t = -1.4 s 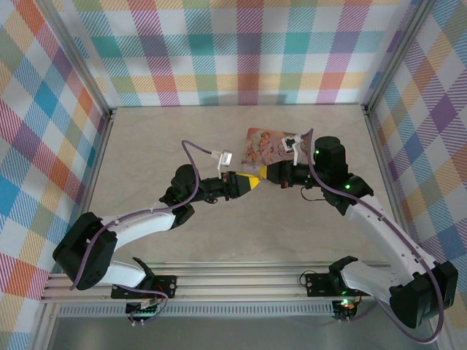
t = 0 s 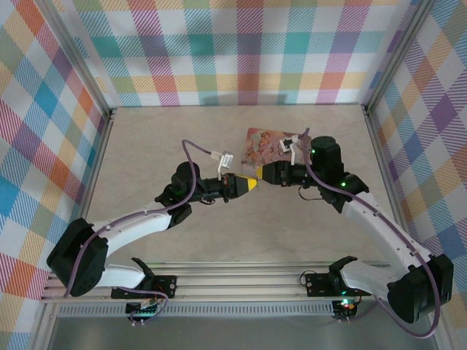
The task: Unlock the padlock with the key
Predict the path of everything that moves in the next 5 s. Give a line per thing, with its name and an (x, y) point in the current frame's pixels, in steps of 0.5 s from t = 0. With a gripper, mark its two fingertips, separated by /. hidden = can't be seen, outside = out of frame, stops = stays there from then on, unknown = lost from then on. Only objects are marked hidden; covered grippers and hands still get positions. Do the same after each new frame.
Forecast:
small silver key: (258, 179) (249, 186) (240, 194) (237, 197) (236, 198) stops
robot's left gripper: (255, 182)/(255, 182) (241, 189)/(241, 189) (232, 199)/(232, 199) (233, 201)/(233, 201) (232, 201)/(232, 201) (231, 203)/(231, 203) (231, 207)/(231, 207) (239, 203)/(239, 203) (239, 201)/(239, 201) (234, 202)/(234, 202) (231, 205)/(231, 205)
robot's right gripper: (258, 171)/(262, 171) (269, 184)/(280, 186) (267, 179)/(279, 182) (268, 176)/(279, 178) (266, 174)/(276, 176) (266, 172)/(271, 173) (265, 175)/(269, 175) (261, 177)/(261, 177) (254, 180)/(267, 181) (255, 176)/(268, 178) (257, 174)/(268, 176)

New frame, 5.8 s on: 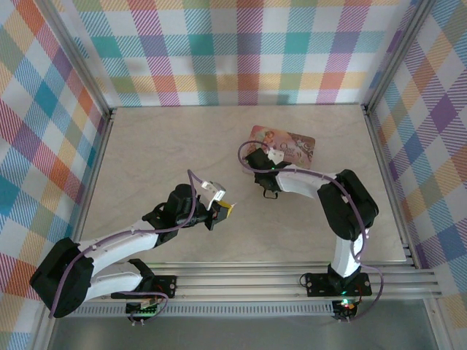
pink illustrated tin box: (279, 153) (279, 152) (278, 154) (271, 162) (266, 167) stops
small silver key: (233, 205) (233, 206) (233, 206) (236, 205) (243, 199) (252, 190) (254, 189) (255, 188) stops
robot's left gripper: (230, 207)/(230, 207) (229, 208)/(229, 208) (228, 209)/(228, 209) (232, 207)/(232, 207) (239, 202)/(239, 202) (247, 194)/(247, 194) (251, 193)/(251, 193) (253, 192)/(253, 192) stops
robot's right gripper: (264, 175)/(276, 177) (266, 176)/(274, 178) (267, 176)/(272, 177) (262, 183)/(266, 185) stops

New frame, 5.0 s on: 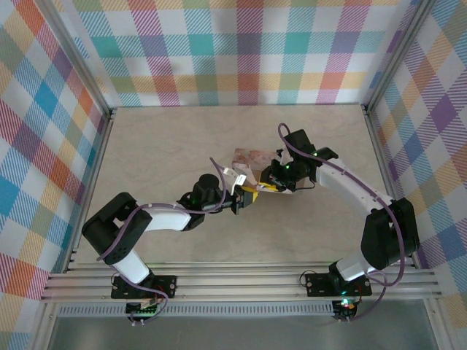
small blue padlock: (263, 186) (263, 186) (261, 193) (258, 200) (256, 203) stops
small silver key: (258, 189) (260, 189) (258, 195) (256, 202) (254, 206) (254, 207) stops
robot's left gripper: (257, 193)/(257, 193) (258, 191)/(258, 191) (257, 193)/(258, 193) (253, 205)/(253, 205) (251, 209)/(251, 209) (253, 211)/(253, 211) (254, 211)/(255, 211) (255, 213)/(255, 213) (253, 208)/(262, 215) (243, 207)/(250, 209) (249, 211)/(254, 212)
robot's right gripper: (260, 183)/(264, 186) (260, 185)/(263, 187) (260, 187)/(263, 189) (256, 195)/(263, 200) (255, 197)/(266, 205) (253, 197)/(262, 205) (256, 199)/(260, 203) stops

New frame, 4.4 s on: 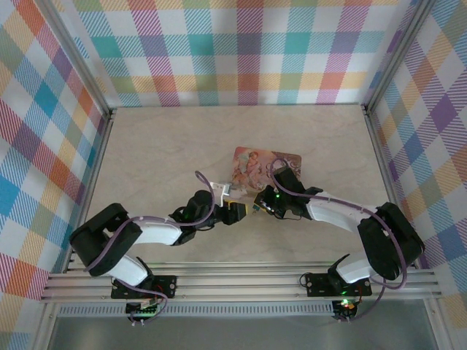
small blue padlock: (256, 207) (256, 207) (256, 207) (258, 209) (262, 211) (263, 211) (264, 212) (264, 213) (264, 212) (264, 210) (262, 208)
robot's left gripper: (239, 205)/(247, 207) (248, 211)/(254, 212) (251, 211)/(255, 211) (255, 212)/(255, 212) (261, 216)/(261, 216) (259, 215)/(259, 215) (260, 215)/(260, 215) (260, 216)/(260, 216) (259, 215)/(259, 215) (254, 211)/(262, 216) (242, 210)/(249, 214)
robot's right gripper: (256, 203)/(259, 205) (256, 203)/(258, 205) (256, 203)/(258, 205) (256, 202)/(258, 205) (261, 206)/(264, 208) (259, 202)/(271, 211) (260, 209)/(271, 218) (260, 209)/(264, 213) (263, 211)/(263, 211) (270, 206)/(270, 206) (266, 211)/(273, 215)

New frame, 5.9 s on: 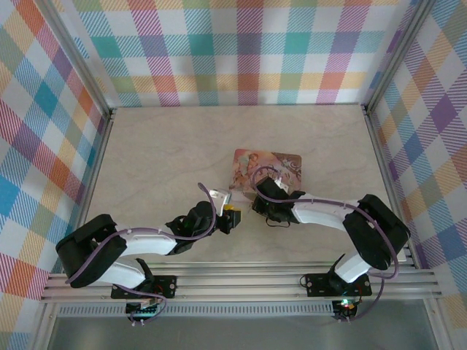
pink illustrated tin box: (266, 175) (266, 175) (266, 174) (266, 168) (265, 164) (265, 163) (265, 163) (264, 163) (270, 169) (275, 172) (277, 171)
small blue padlock: (255, 204) (256, 204) (256, 202) hidden hidden hidden hidden hidden hidden (272, 206) (275, 202)
small silver key: (250, 209) (250, 206) (251, 204) hidden hidden hidden hidden hidden hidden (269, 210) (272, 206)
robot's left gripper: (232, 207)/(239, 210) (236, 209)/(243, 212) (241, 202)/(247, 203) (248, 198)/(251, 199) (248, 195)/(248, 196) (248, 195)/(248, 195) (248, 196)/(248, 196) (247, 196)/(247, 196) (243, 195)/(244, 195) (234, 197)/(236, 197) (229, 199)/(231, 199)
robot's right gripper: (258, 205)/(266, 208) (264, 203)/(268, 205) (262, 203)/(270, 207) (256, 193)/(264, 197) (250, 188)/(255, 191) (249, 188)/(254, 190) (248, 188)/(253, 191) (252, 190)/(252, 190) (266, 202)/(266, 202) (276, 201)/(276, 201) (282, 201)/(282, 201)

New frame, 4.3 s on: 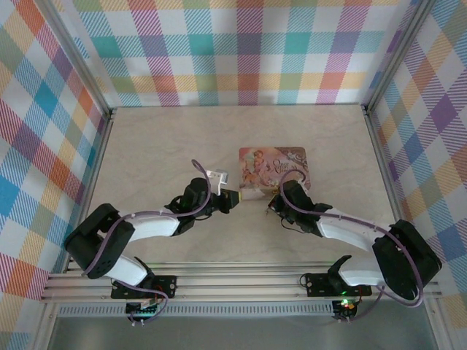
small blue padlock: (270, 207) (274, 204) (278, 200) (281, 197) (281, 195) (285, 194) (290, 192) (295, 196) (289, 188) (258, 187) (233, 176)
small silver key: (267, 211) (271, 208) (274, 204) (277, 201) (278, 199) (282, 198) (286, 197) (289, 199) (285, 190) (255, 192) (231, 182)
robot's left gripper: (239, 194)/(240, 194) (231, 198)/(232, 198) (226, 197)/(227, 198) (223, 197)/(225, 197) (221, 196)/(223, 197) (219, 198)/(221, 199) (217, 198)/(219, 198) (216, 198)/(218, 199) (212, 200)/(214, 201) (162, 193)/(189, 191) (156, 205)/(182, 200)
robot's right gripper: (274, 202)/(274, 202) (280, 200)/(280, 200) (278, 203)/(278, 203) (283, 200)/(284, 200) (286, 195)/(286, 196) (284, 190)/(284, 190) (294, 189)/(294, 190) (298, 196)/(298, 196) (301, 183)/(301, 183) (241, 181)/(242, 181) (194, 173)/(195, 173)

